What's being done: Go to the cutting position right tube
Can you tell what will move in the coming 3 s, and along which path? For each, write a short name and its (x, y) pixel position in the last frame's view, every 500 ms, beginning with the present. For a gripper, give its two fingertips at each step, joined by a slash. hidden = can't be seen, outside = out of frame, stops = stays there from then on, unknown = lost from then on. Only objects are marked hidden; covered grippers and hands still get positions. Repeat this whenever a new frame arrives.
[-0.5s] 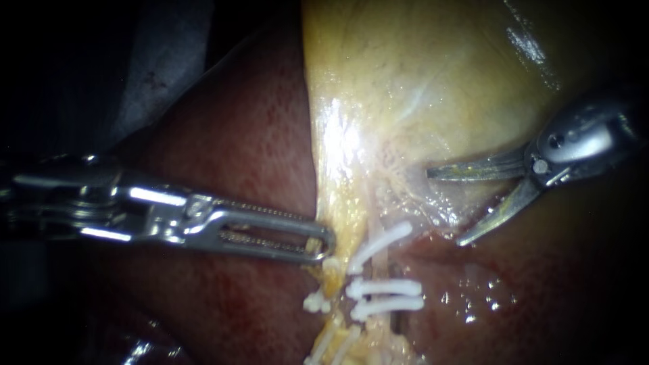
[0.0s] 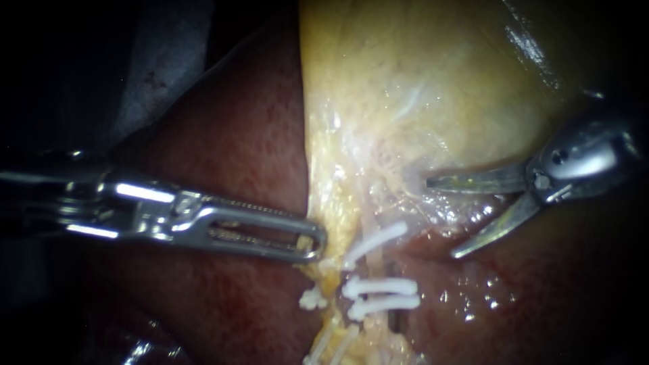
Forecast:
yellow gallbladder: (422, 108) (414, 110) (405, 111) stops
left gripper: (326, 245)/(320, 233) (305, 241)/(300, 228) (285, 236)/(280, 223) stops
right gripper: (427, 184)/(452, 254) (401, 217)/(419, 283) (374, 250)/(386, 311) (364, 252)/(361, 308) (357, 246)/(338, 298) (353, 249)/(328, 294) (350, 255)/(328, 287)

